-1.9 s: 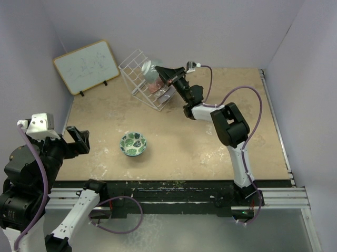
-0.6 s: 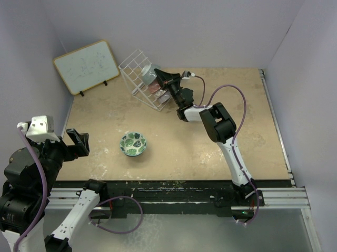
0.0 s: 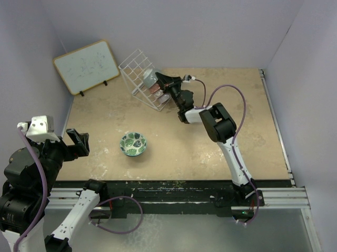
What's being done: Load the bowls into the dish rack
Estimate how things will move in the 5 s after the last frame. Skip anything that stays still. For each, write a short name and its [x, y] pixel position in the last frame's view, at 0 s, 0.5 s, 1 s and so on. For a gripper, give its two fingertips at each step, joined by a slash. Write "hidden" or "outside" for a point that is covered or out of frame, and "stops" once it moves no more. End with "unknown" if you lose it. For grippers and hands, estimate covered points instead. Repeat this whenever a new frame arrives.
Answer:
green leaf-patterned bowl: [133, 144] [133, 144] [133, 144] [133, 144] [133, 144] hidden hidden hidden hidden [129, 134] [132, 106]
robot's left gripper: [61, 136]/[87, 133] [61, 136]/[87, 133] [61, 136]/[87, 133] [61, 136]/[87, 133] [60, 134]/[85, 131] [50, 134]/[77, 130] [49, 136]/[76, 131] stops
robot's right gripper: [155, 74]/[155, 74] [156, 76]/[156, 78] [157, 76]/[157, 80] [162, 81]/[163, 85] [137, 112]/[144, 110] [121, 156]/[127, 147] [125, 156]/[131, 147] [128, 157]/[131, 150] [127, 153]/[128, 152] [124, 145]/[124, 145] [135, 101]/[135, 101]

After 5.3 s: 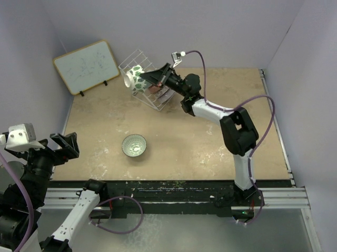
green leaf-patterned bowl: [136, 79] [145, 67] [148, 68] [148, 72] stops
robot's left gripper: [47, 138]/[74, 133] [41, 139]/[68, 133] [39, 141]/[67, 134] [38, 143]/[66, 137] [36, 144]/[64, 137] [34, 145]/[62, 138] [34, 144]/[62, 138] [34, 144]/[62, 138] [38, 142]/[65, 136] [40, 141]/[67, 135] [41, 141]/[68, 134]
robot's right gripper: [141, 75]/[141, 75] [153, 61]/[153, 61] [157, 64]/[157, 64] [153, 68]/[153, 68] [154, 69]/[154, 69] [153, 69]/[153, 71] [155, 68]/[155, 73] [160, 76]/[161, 81] [126, 115]/[135, 112] [125, 159]/[131, 148] [128, 160]/[132, 150]

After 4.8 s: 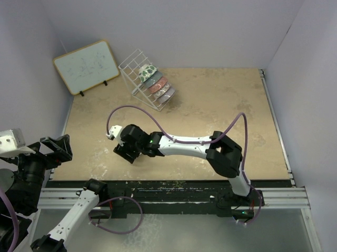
pale green patterned bowl: hidden hidden hidden [134, 138] [130, 112] [138, 74] [141, 59] [140, 63] [139, 65] [140, 64] [144, 62]
robot's left gripper: [40, 141]/[67, 135] [41, 141]/[68, 134] [41, 142]/[68, 135] [40, 142]/[67, 136] [38, 143]/[65, 136] [33, 144]/[60, 137] [30, 145]/[57, 138] [29, 146]/[56, 138] [27, 149]/[54, 141] stops
robot's right gripper: [125, 158]/[130, 147] [128, 159]/[132, 151] [130, 157]/[131, 155] [128, 151]/[128, 151] [129, 121]/[129, 121] [137, 72]/[137, 72] [148, 54]/[148, 54] [150, 55]/[150, 55] [147, 62]/[147, 62] [148, 60]/[148, 60] [151, 59]/[151, 59]

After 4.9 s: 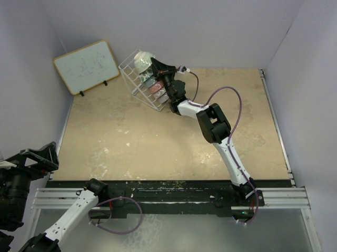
robot's left gripper: [26, 149]/[53, 142] [26, 150]/[52, 142] [26, 149]/[53, 142] [26, 149]/[52, 141] [26, 149]/[52, 141] [26, 150]/[52, 141] [26, 150]/[52, 142] [26, 151]/[52, 142] [45, 142]/[71, 138] [91, 127]/[113, 128] [93, 124]/[115, 120]
robot's right gripper: [151, 59]/[151, 59] [150, 61]/[150, 61] [150, 62]/[149, 64] [149, 61]/[148, 64] [148, 60]/[148, 64] [150, 62]/[150, 66] [153, 67]/[153, 71] [156, 69]/[157, 74] [162, 72]/[164, 76] [176, 76]/[181, 78] [183, 91]/[190, 92]

